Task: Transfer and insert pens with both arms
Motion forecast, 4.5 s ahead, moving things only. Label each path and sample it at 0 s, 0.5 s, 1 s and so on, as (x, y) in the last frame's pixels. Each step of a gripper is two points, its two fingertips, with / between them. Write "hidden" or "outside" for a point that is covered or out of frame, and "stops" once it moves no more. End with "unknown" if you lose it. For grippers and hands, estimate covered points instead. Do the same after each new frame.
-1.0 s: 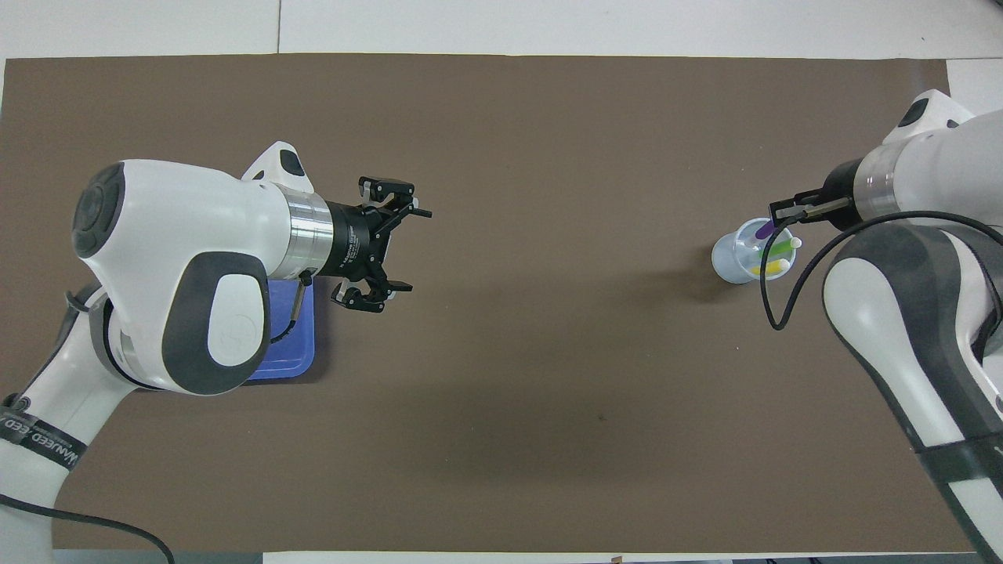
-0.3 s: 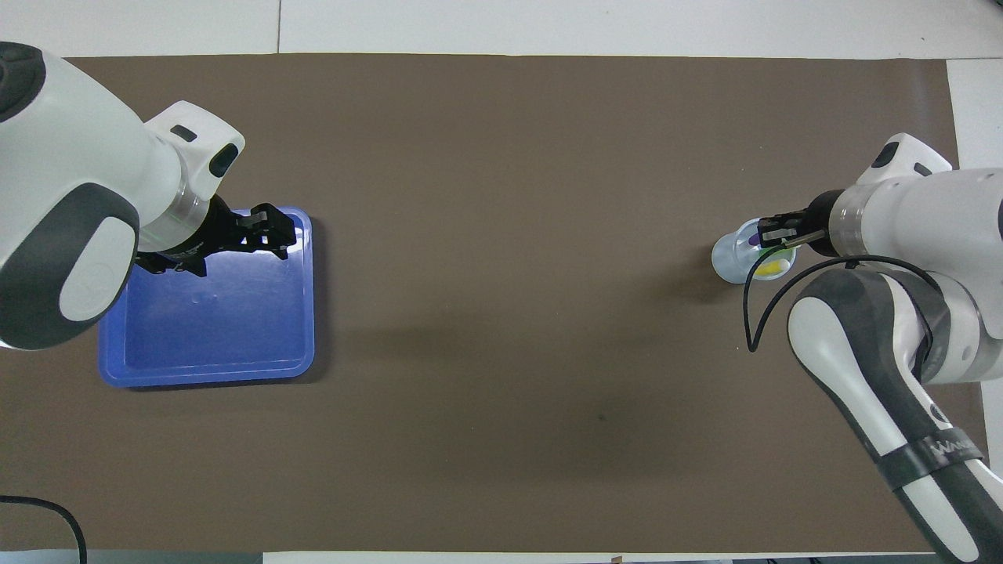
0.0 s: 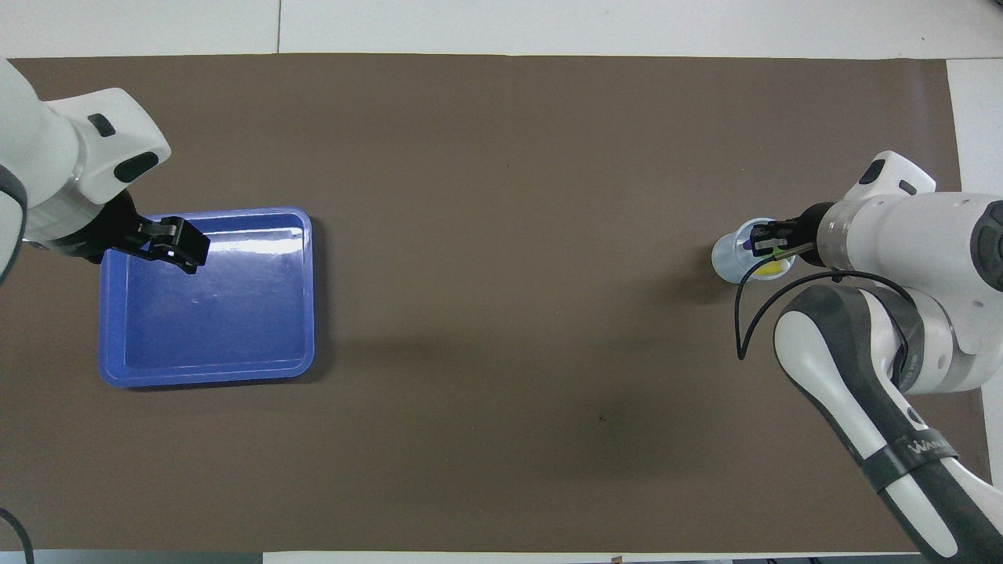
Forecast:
robot's left gripper: (191, 263)/(103, 255) (165, 277)/(72, 264) (151, 235)/(56, 229) (143, 237)/(46, 234) (157, 240)/(67, 240) (157, 239)/(67, 239) (159, 241)/(70, 241) (160, 251)/(70, 252) stops
robot's right gripper: (769, 228)/(758, 231) (764, 229)/(753, 232) (784, 222)/(741, 233) (807, 204)/(745, 216) (840, 203)/(772, 208) (904, 205)/(822, 209) (918, 221)/(833, 226) (918, 220)/(832, 225) (908, 227)/(823, 233) (936, 239)/(850, 241)

